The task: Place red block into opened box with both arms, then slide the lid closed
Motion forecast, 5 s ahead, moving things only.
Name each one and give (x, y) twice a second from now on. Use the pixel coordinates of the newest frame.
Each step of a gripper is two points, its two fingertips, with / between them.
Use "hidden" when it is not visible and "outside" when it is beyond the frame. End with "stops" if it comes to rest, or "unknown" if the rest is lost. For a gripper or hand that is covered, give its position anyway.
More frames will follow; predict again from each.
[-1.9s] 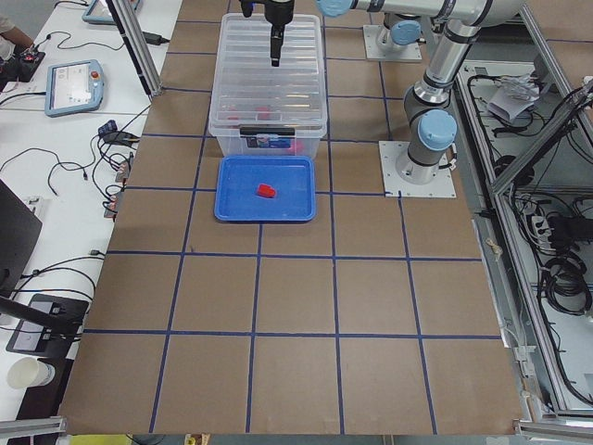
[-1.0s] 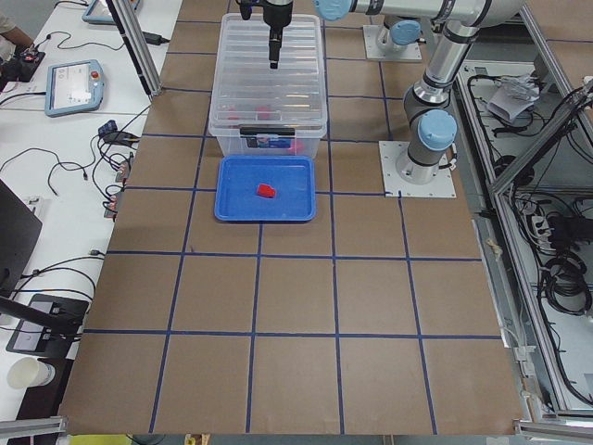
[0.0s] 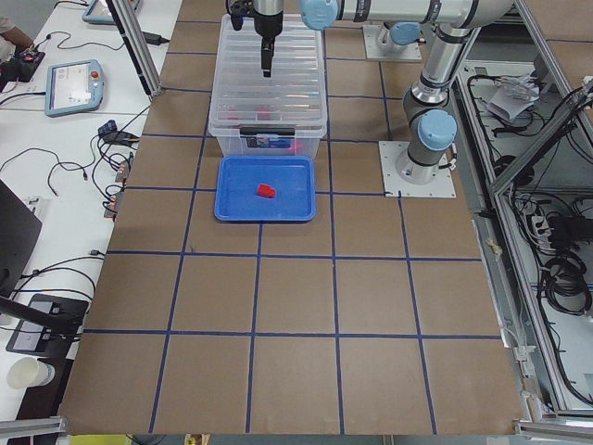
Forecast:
red block: (267, 191) (267, 191) (267, 191) (267, 191) (267, 191) (267, 191) (266, 192) (264, 193) (261, 189) (253, 168) (250, 130)
clear plastic lid: (269, 71) (269, 71) (269, 71) (269, 71) (269, 70) (270, 62) (270, 55) (270, 49) (271, 42) (271, 38) (271, 33)
robot's left gripper: (267, 78)/(270, 59) (267, 102)/(268, 82) (262, 134)/(266, 115) (267, 162)/(271, 142) (266, 176)/(275, 157) (270, 192)/(278, 171) (269, 198)/(276, 178) (266, 202)/(273, 183) (260, 197)/(263, 189) (252, 175)/(255, 167) (250, 133)/(252, 125)
robot's right gripper: outside (269, 4)/outside (265, 16)/(269, 3) (267, 19)/(270, 7) (267, 20)/(270, 8) (266, 15)/(269, 2) (266, 9)/outside (266, 2)/outside outside outside outside

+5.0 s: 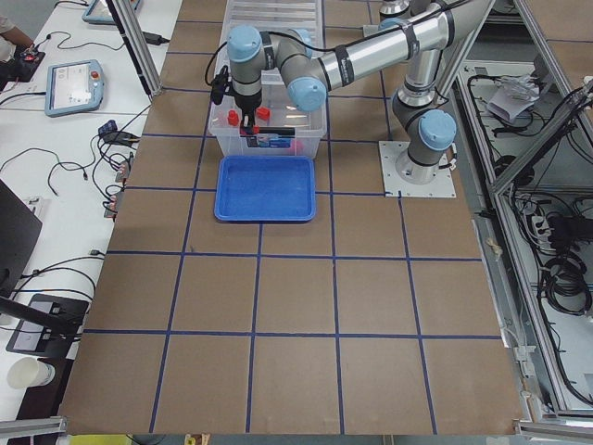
red block: (250, 130) (261, 115) (268, 107) (269, 112) (269, 117) (269, 121) (270, 123) hidden hidden hidden hidden
robot's left gripper: (250, 133)/(252, 125) (262, 106)/(263, 99) (269, 112)/(269, 105) (270, 117)/(270, 111) (270, 119)/(270, 112) (271, 124)/(270, 117) (271, 132)/(270, 125) (265, 128)/(263, 111) (265, 104)/(264, 86) (274, 83)/(273, 64) (284, 72)/(284, 54)

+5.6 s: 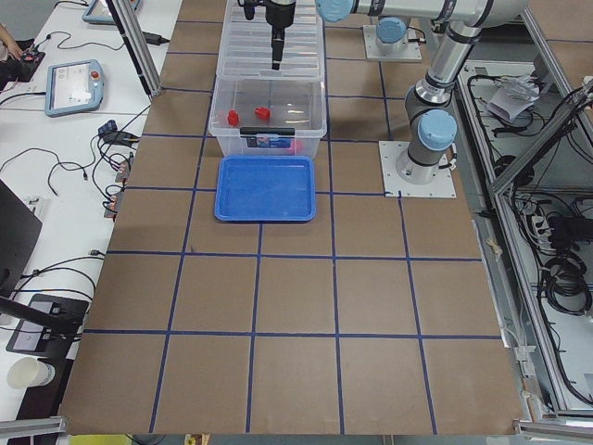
clear plastic lid: (271, 32) (271, 32) (271, 33) (271, 37) (271, 48) (270, 60) (269, 66) (269, 70) stops
robot's left gripper: (276, 71)/(276, 53) (269, 65)/(270, 47) (267, 62)/(268, 44) (270, 61)/(271, 43) stops
robot's right gripper: outside outside outside outside outside (262, 9)/outside (262, 15)/(267, 2) (261, 16)/(267, 3) (259, 9)/outside outside outside

